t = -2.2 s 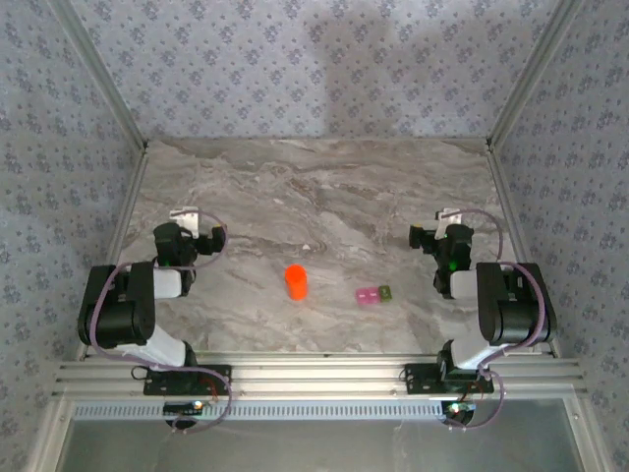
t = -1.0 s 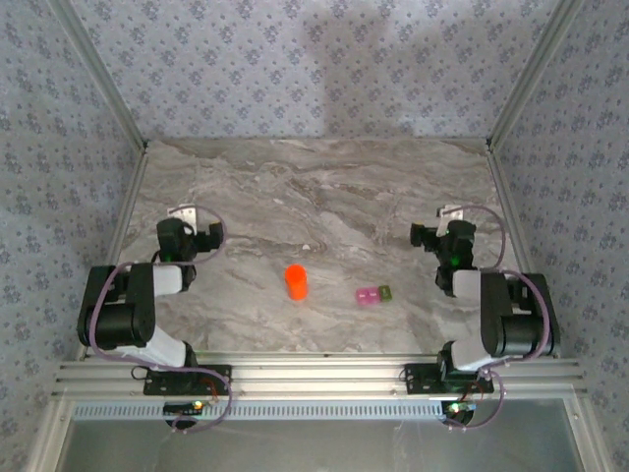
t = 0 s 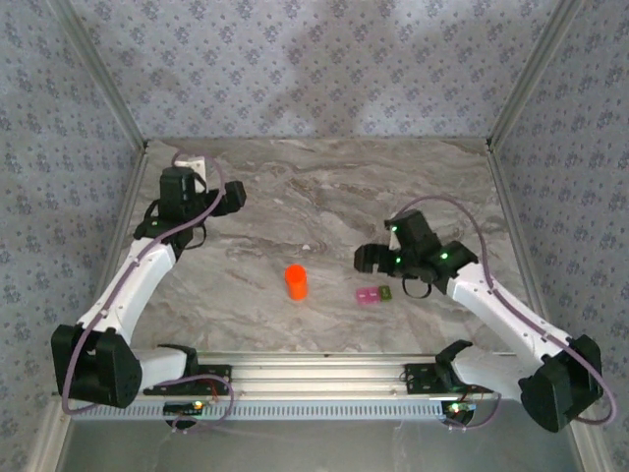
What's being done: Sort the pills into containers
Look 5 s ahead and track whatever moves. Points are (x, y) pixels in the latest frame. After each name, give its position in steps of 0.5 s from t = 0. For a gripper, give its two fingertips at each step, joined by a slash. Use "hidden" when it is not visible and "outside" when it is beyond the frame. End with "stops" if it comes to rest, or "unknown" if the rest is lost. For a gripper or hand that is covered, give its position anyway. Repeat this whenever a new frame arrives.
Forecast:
pink and green pill organizer: (374, 294) hidden hidden hidden (370, 271) (370, 271) (370, 271) (364, 274) hidden hidden hidden
robot's left gripper: (204, 194)/(238, 188) (219, 195)/(252, 191) (220, 194)/(254, 190) (228, 198)/(261, 195) (230, 197)/(264, 194) (231, 193)/(265, 191) (234, 191)/(268, 189) stops
robot's right gripper: (359, 260)/(390, 264) (338, 313)/(370, 313) (335, 308)/(367, 310) (332, 283)/(362, 289) (317, 258)/(344, 262) (359, 252)/(388, 253) (361, 260)/(388, 263) (347, 275)/(374, 274) (354, 275)/(383, 273) (356, 282)/(379, 282) (356, 282)/(378, 283)

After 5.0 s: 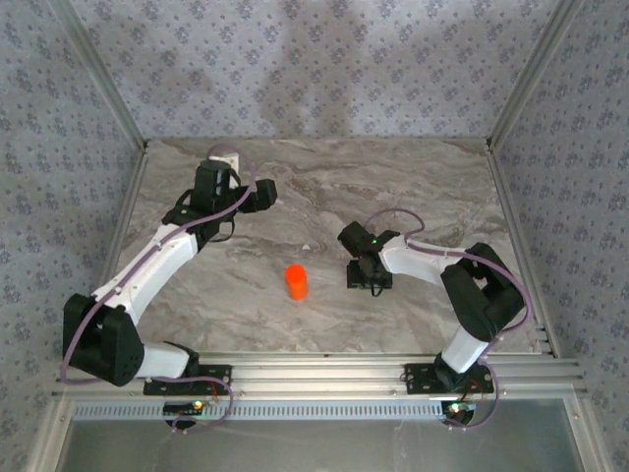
pink and green pill organizer: hidden hidden hidden (363, 268) (349, 247) (344, 237) (346, 235) stops
robot's left gripper: (238, 192)/(270, 187) (240, 193)/(272, 188) (243, 194)/(275, 189) (246, 194)/(274, 180) (292, 207)/(307, 181) (322, 217)/(335, 193) (333, 222)/(347, 198) (338, 221)/(352, 196) (339, 221)/(352, 197) (341, 223)/(354, 199) (344, 218)/(358, 194)
robot's right gripper: (356, 282)/(378, 283) (358, 281)/(377, 282) (359, 280)/(376, 280) (356, 272)/(370, 271) (339, 254)/(349, 251) (343, 244)/(353, 241) (343, 242)/(353, 239) (342, 242)/(352, 239) (343, 240)/(354, 237) (343, 238)/(353, 235) (344, 244)/(354, 241)

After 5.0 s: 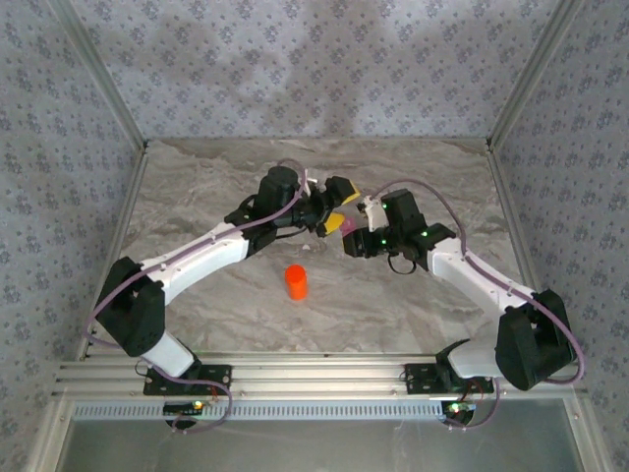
robot's left gripper: (345, 218)/(358, 194) (341, 219)/(356, 195) (340, 224)/(355, 200) (346, 226)/(361, 202) (341, 226)/(357, 204) (340, 224)/(355, 203) (332, 222)/(346, 200) (337, 221)/(348, 198) (338, 223)/(350, 200) (351, 219)/(362, 196) (293, 206)/(307, 179)

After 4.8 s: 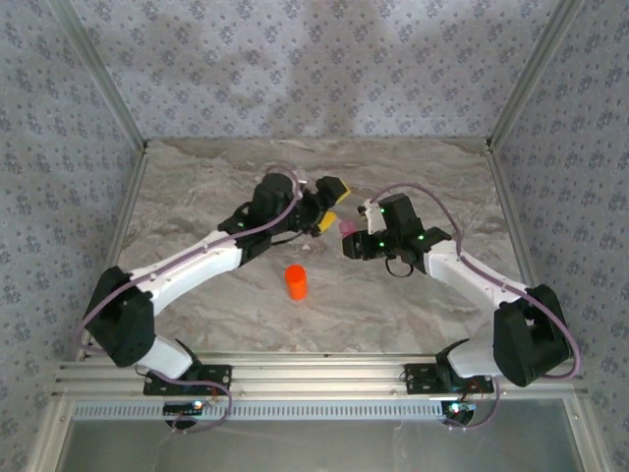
pink and green pill organizer: (351, 237) (353, 253) (347, 259) stops
robot's left gripper: (335, 214)/(347, 190) (256, 209)/(273, 181) (247, 213)/(265, 186) (252, 211)/(270, 184) (263, 203)/(283, 178) (296, 192)/(327, 194) (311, 238)/(330, 257) (323, 247)/(339, 269) stops
robot's right gripper: (343, 246)/(354, 245) (348, 264)/(358, 259) (339, 274)/(349, 265) (348, 275)/(366, 261) (352, 265)/(373, 254) (357, 247)/(377, 250) (355, 249)/(375, 255) stops

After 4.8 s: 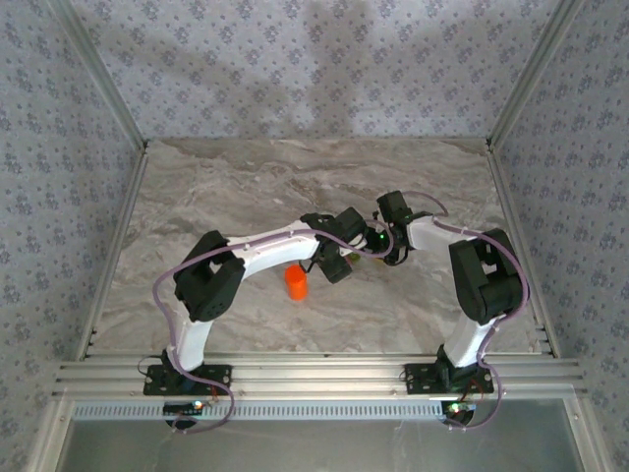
robot's left gripper: (323, 251)/(338, 272) (320, 248)/(336, 268) (306, 234)/(326, 250) (291, 210)/(319, 219) (265, 200)/(294, 195) (268, 199)/(297, 194) (270, 199)/(300, 193) (279, 202)/(309, 200) (300, 218)/(330, 231) (304, 230)/(331, 247) (308, 239)/(334, 257)
robot's right gripper: (353, 250)/(372, 257) (353, 250)/(372, 257) (353, 250)/(372, 257) (344, 257)/(365, 259) (329, 250)/(350, 244) (338, 271)/(363, 263) (342, 272)/(366, 265) (347, 249)/(371, 246) (356, 246)/(377, 254) (351, 242)/(371, 251) (351, 242)/(371, 251)

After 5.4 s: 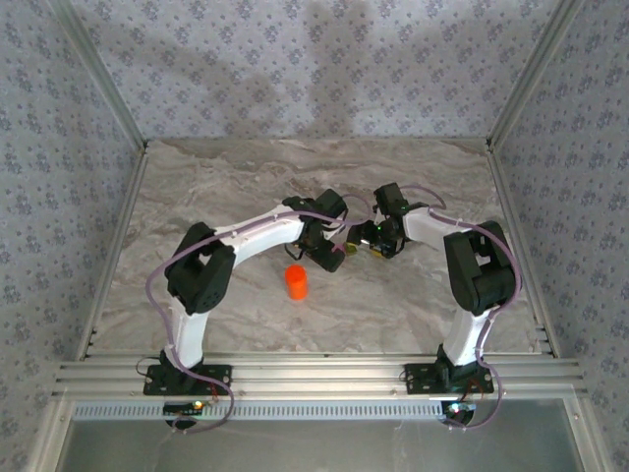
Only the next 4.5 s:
robot's left gripper: (306, 246)/(331, 264) (306, 244)/(332, 261) (299, 235)/(326, 251) (300, 228)/(327, 244) (296, 218)/(325, 228) (292, 220)/(322, 227) (292, 219)/(321, 226) (292, 219)/(322, 226) (296, 223)/(325, 233) (297, 229)/(326, 242)
robot's right gripper: (351, 242)/(371, 251) (351, 242)/(371, 251) (351, 243)/(371, 252) (351, 243)/(371, 252) (351, 243)/(371, 252) (347, 248)/(367, 253) (347, 264)/(355, 265) (348, 255)/(354, 257) (349, 240)/(364, 245) (340, 230)/(359, 235)

